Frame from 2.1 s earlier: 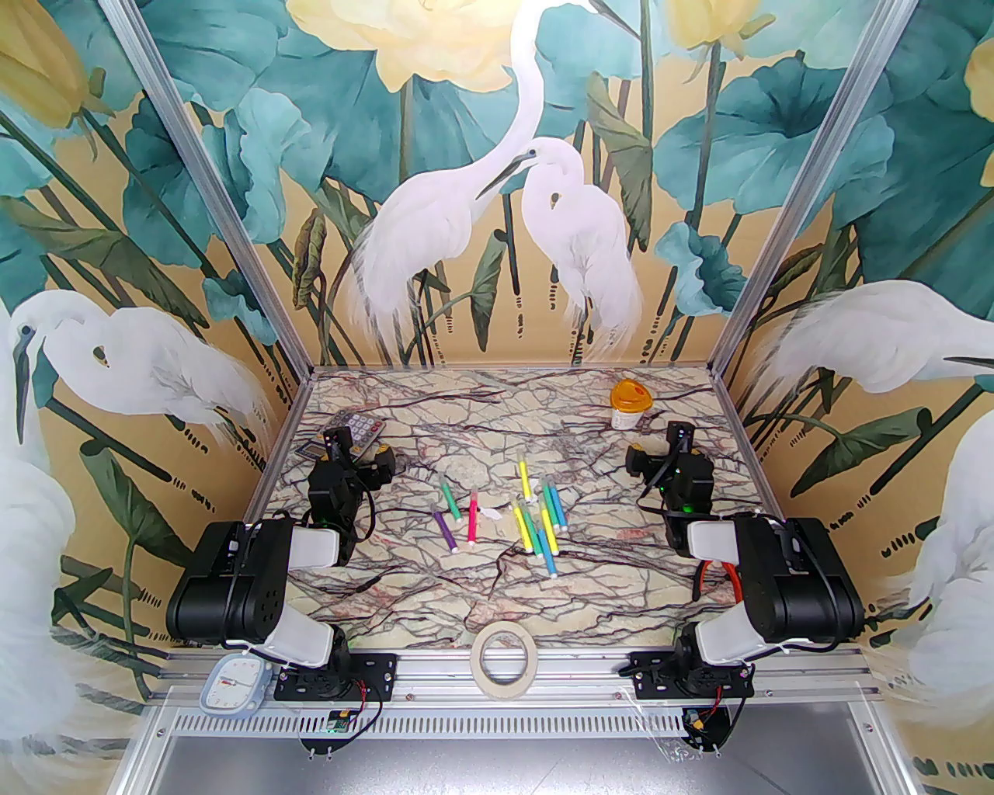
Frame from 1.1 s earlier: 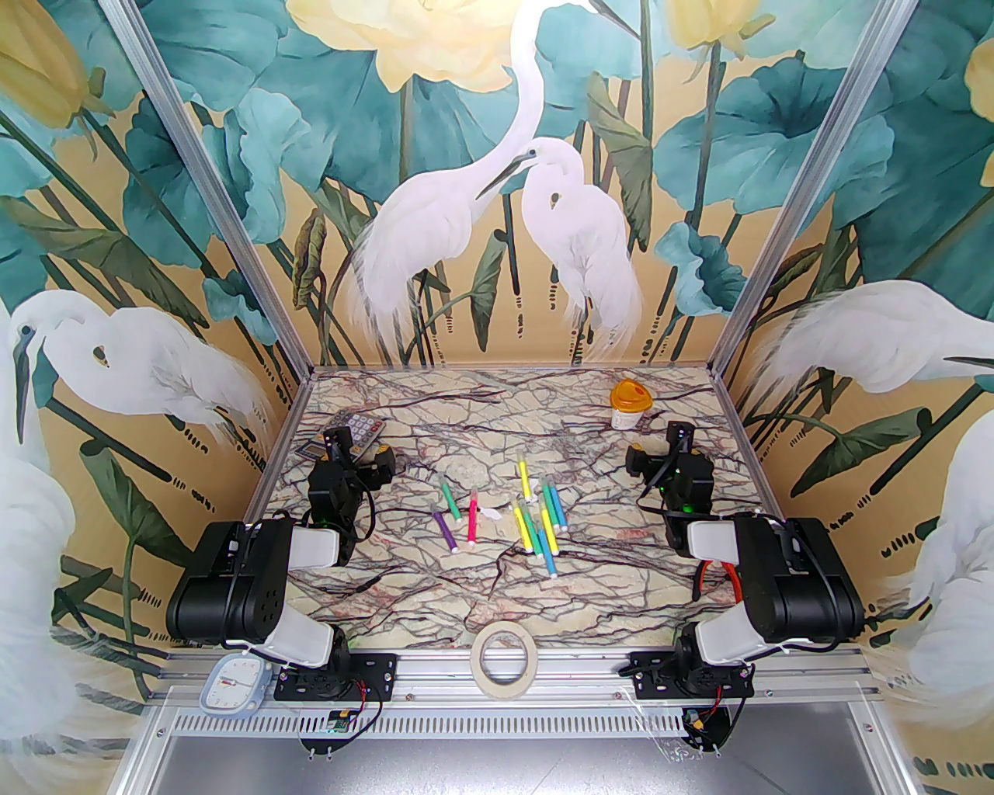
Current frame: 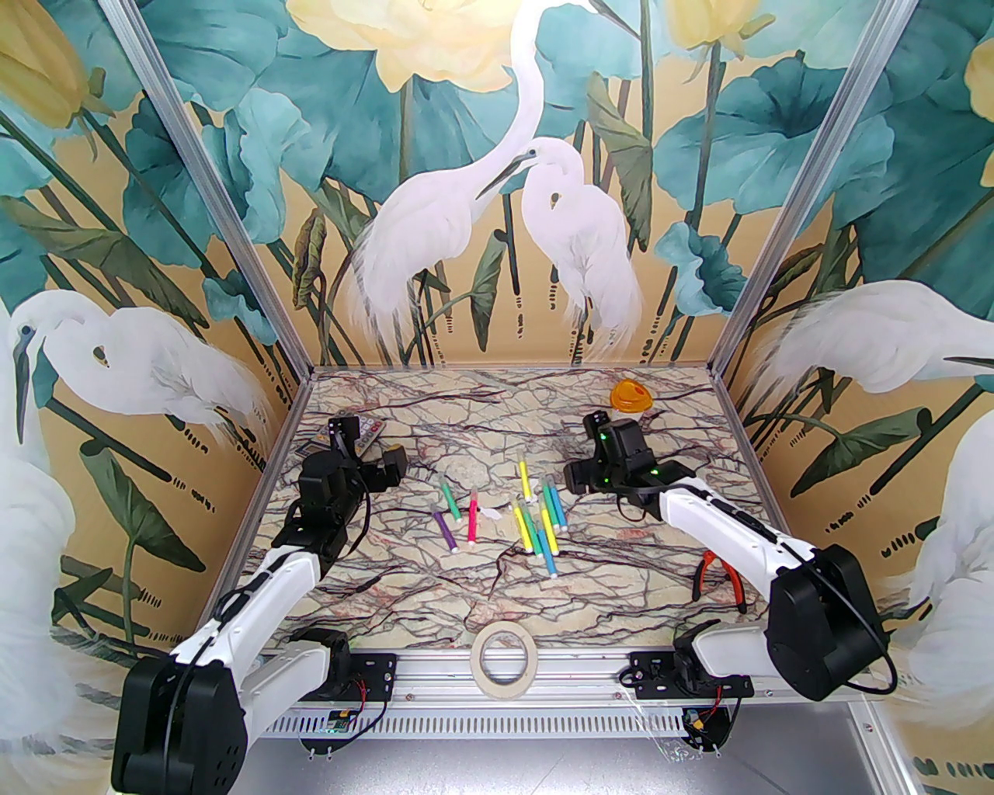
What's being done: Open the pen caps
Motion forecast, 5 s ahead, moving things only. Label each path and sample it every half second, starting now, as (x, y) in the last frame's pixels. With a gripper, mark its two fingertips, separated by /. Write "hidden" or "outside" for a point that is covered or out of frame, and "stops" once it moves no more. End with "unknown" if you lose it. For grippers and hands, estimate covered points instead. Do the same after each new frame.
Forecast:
blue highlighter pen: (558, 506) (558, 506) (558, 506) (558, 506) (560, 506) (563, 506) (563, 503) (561, 498) (540, 494) (520, 489) (516, 490)
clear pen cap: (551, 483) (551, 483) hidden hidden hidden hidden hidden hidden hidden (505, 455) (505, 459)
left gripper: (395, 449)/(395, 449) (412, 463)/(412, 463) (419, 469)/(419, 469) (419, 470)/(419, 470) (419, 470)/(419, 470) (419, 470)/(419, 470) (421, 469)/(421, 469) (422, 466)/(422, 466) (454, 459)/(456, 464) (486, 453)/(490, 462) (501, 454)/(507, 464)
right gripper: (568, 467)/(572, 466) (553, 492)/(562, 487) (550, 499)/(561, 496) (549, 502)/(562, 499) (553, 505)/(564, 501) (558, 505)/(565, 502) (560, 502)/(564, 500) (558, 497)/(562, 495) (538, 495)/(542, 492) (518, 493)/(523, 488) (514, 495)/(519, 490)

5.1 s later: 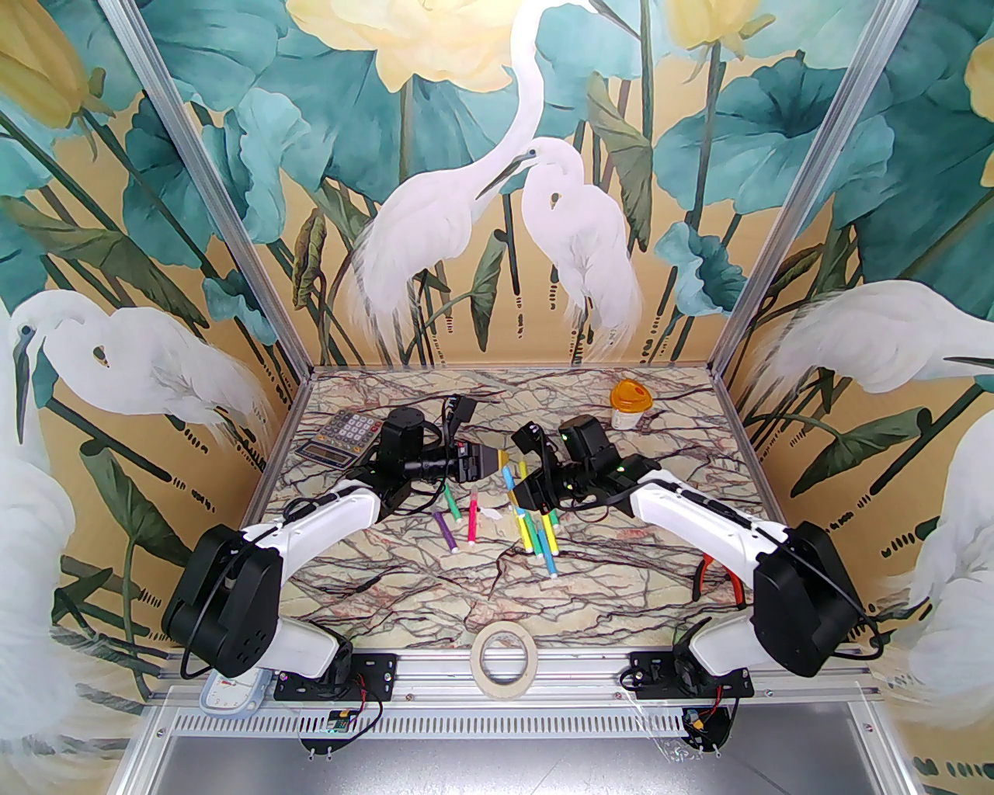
blue highlighter pen: (516, 491) (516, 492) (517, 494) (517, 495) (517, 492) (519, 492) (523, 493) (536, 496) (580, 472) (613, 461) (626, 465)
clear pen cap: (505, 460) (505, 461) (506, 462) (506, 463) (506, 461) (506, 461) (506, 459) (491, 442) hidden hidden hidden
left gripper: (503, 455)/(509, 464) (504, 455)/(510, 465) (505, 456)/(510, 465) (506, 456)/(511, 466) (510, 460)/(511, 463) (511, 460)/(511, 463) (511, 458)/(511, 461) (495, 441)/(495, 444) (449, 425)/(450, 429) (425, 441)/(427, 443) (418, 452)/(421, 453)
right gripper: (514, 495)/(519, 491) (515, 497)/(520, 492) (516, 498)/(521, 494) (517, 500)/(522, 495) (516, 497)/(520, 492) (517, 497)/(522, 492) (521, 496)/(526, 492) (534, 499)/(540, 495) (577, 476)/(583, 474) (610, 462)/(617, 462) (622, 465)/(629, 465)

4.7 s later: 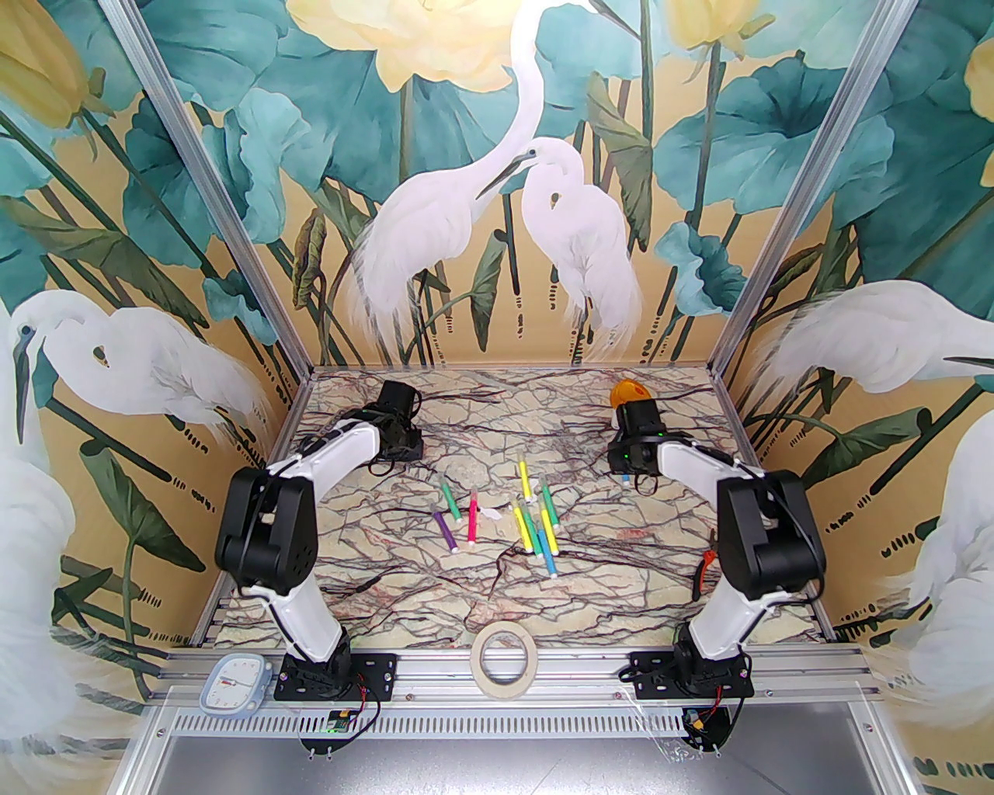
left gripper: (418, 447)/(421, 449) (418, 455)/(421, 456) (416, 453)/(419, 455) (412, 453)/(422, 457) (416, 450)/(428, 454) (421, 452)/(433, 457) (423, 460)/(435, 465) (426, 467)/(436, 474) (427, 465)/(438, 471) (429, 463)/(440, 469) (437, 460)/(447, 467)
right gripper: (620, 463)/(626, 463) (624, 466)/(631, 466) (624, 467)/(631, 467) (620, 468)/(632, 467) (606, 467)/(620, 466) (585, 474)/(599, 473) (564, 489)/(577, 486) (542, 503)/(554, 500) stops

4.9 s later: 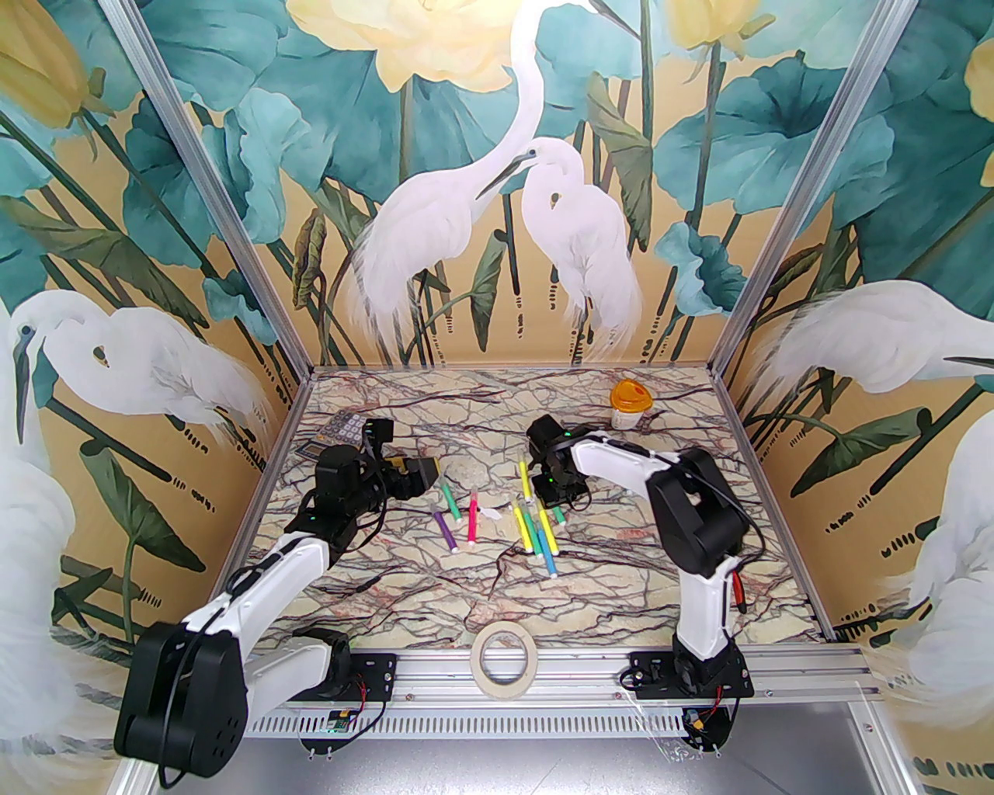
green highlighter pen: (553, 503) (535, 493) (519, 486) (515, 488) (514, 489) (514, 489) (514, 489) (517, 490) (520, 492) (523, 494) (537, 502)
clear pen cap: hidden hidden (506, 456) (503, 459) (502, 460) (502, 460) (503, 460) (504, 460) (506, 461) (508, 461) (484, 436)
left gripper: (430, 461)/(441, 467) (464, 457)/(471, 465) (493, 452)/(498, 461) (500, 451)/(505, 461) (502, 455)/(507, 464) (506, 457)/(508, 462) (508, 458)/(508, 461) (509, 459)/(509, 462) (511, 459)/(511, 462) (513, 460)/(513, 463) (486, 433)/(487, 437)
right gripper: (550, 502)/(556, 498) (533, 494)/(538, 490) (517, 489)/(521, 484) (512, 491)/(517, 486) (511, 491)/(516, 486) (511, 491)/(516, 486) (511, 491)/(516, 486) (514, 492)/(518, 487) (517, 494)/(522, 489) (520, 495)/(525, 491) (534, 503)/(540, 499)

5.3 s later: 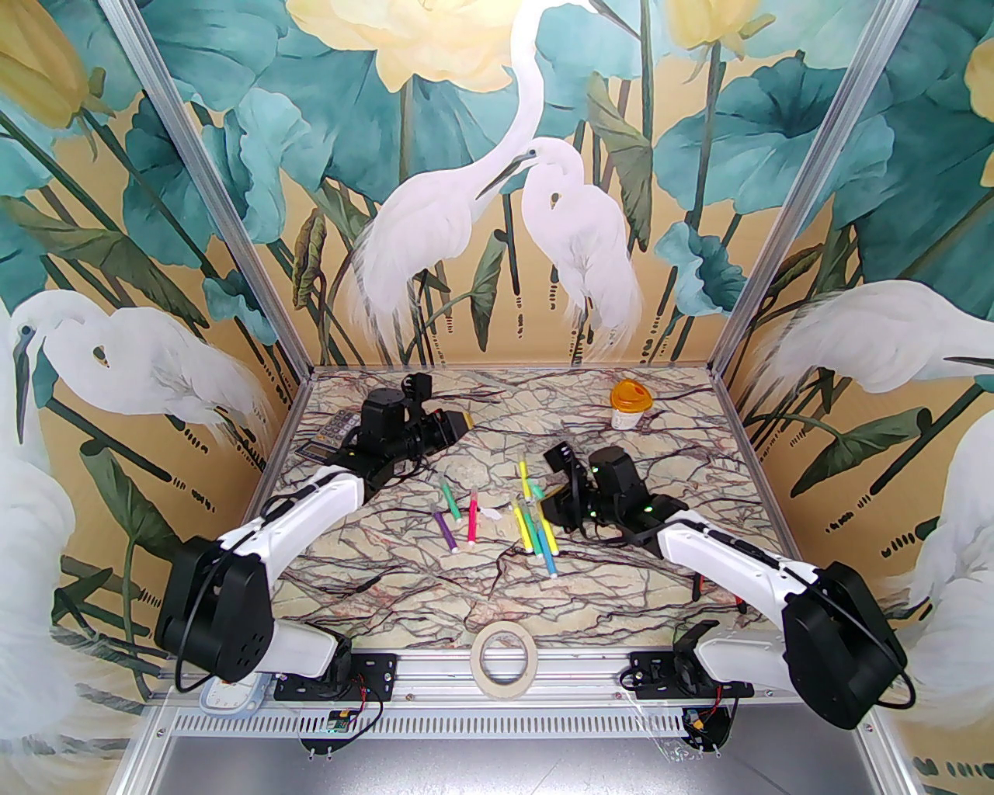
green highlighter pen: (545, 506) (594, 467) (612, 466) stops
left gripper: (471, 418)/(472, 421) (428, 435)/(429, 438) (406, 453)/(409, 455) (401, 455)/(404, 457) (402, 457)/(405, 458) (403, 458)/(408, 460) (401, 456)/(412, 462) (403, 456)/(416, 462) (410, 454)/(422, 460) stops
right gripper: (542, 508)/(548, 505) (591, 470)/(597, 468) (608, 465)/(615, 465) (612, 465)/(618, 465) (611, 467)/(617, 467) (610, 469)/(617, 469) (607, 469)/(619, 467) (595, 476)/(609, 474) (569, 493)/(582, 491) (543, 511)/(555, 508) (538, 523)/(550, 520)

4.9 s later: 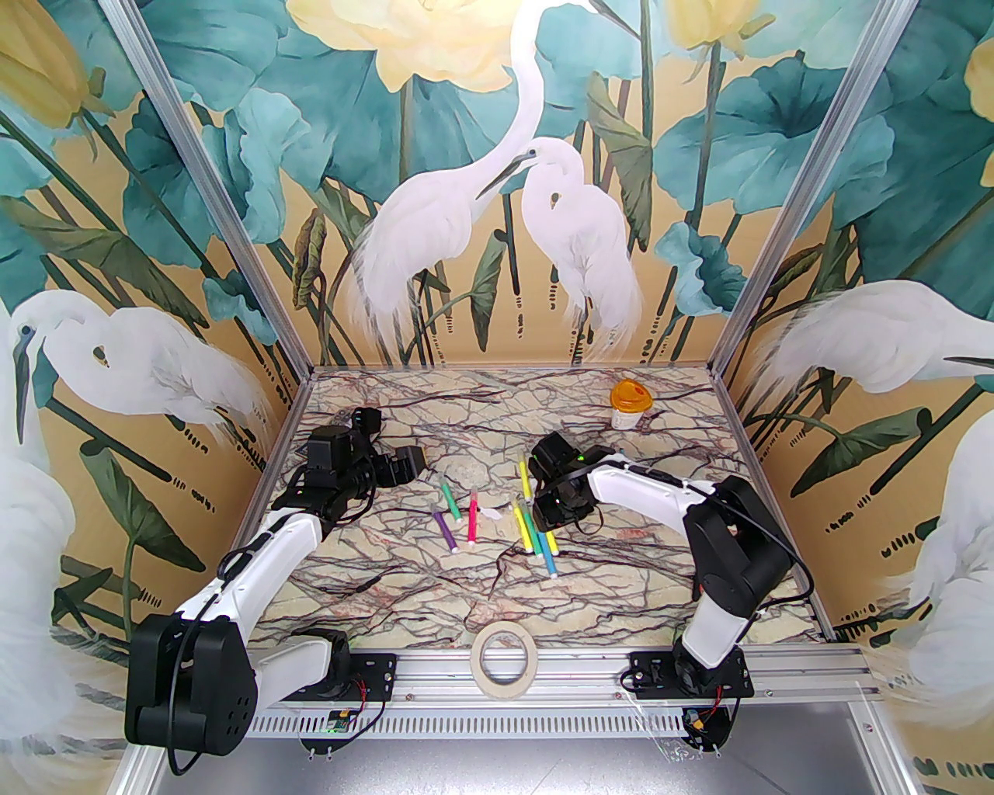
yellow highlighter pen: (548, 531) (549, 531) (550, 529) (550, 528) (553, 523) (540, 504) (527, 485) (519, 486) stops
left gripper: (416, 450)/(427, 456) (416, 450)/(427, 456) (415, 449)/(426, 455) (413, 449)/(424, 455) (419, 444)/(430, 450) (454, 443)/(463, 450) (489, 441)/(495, 450) (505, 444)/(509, 455) (509, 451)/(512, 459) stops
right gripper: (537, 522)/(550, 519) (540, 526)/(552, 523) (542, 529)/(554, 525) (547, 528)/(553, 525) (550, 523)/(556, 520) (538, 508)/(544, 504) (527, 492)/(532, 488) (519, 494)/(523, 489) stops

